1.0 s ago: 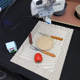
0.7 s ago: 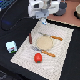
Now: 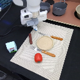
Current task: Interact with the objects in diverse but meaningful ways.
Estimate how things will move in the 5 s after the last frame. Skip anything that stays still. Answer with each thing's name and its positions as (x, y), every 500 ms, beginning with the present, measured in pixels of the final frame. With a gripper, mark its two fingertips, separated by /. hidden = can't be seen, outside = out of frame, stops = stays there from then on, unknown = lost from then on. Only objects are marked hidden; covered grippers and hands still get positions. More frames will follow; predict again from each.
gripper: (32, 25)/(34, 24) (32, 22)/(38, 20) (32, 10)/(42, 7) (33, 5)/(43, 1) (34, 6)/(44, 2) (33, 12)/(44, 9) (29, 20)/(40, 19) (26, 27)/(37, 26) (25, 32)/(36, 32) (25, 36)/(34, 36) (28, 39)/(31, 39)

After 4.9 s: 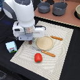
brown toy sausage: (31, 39) (35, 36) (39, 33) (43, 32) (46, 36) (47, 40) (46, 43) (47, 43) (47, 43) stops
gripper: (28, 39)/(31, 39) (32, 37)/(34, 37) (37, 31)/(39, 31) (41, 31)/(44, 31) (45, 35)/(47, 35) (45, 40)/(47, 40) (42, 40)/(48, 43) (44, 36)/(55, 40) (45, 24)/(59, 28) (45, 16)/(59, 19) (41, 18)/(55, 18)

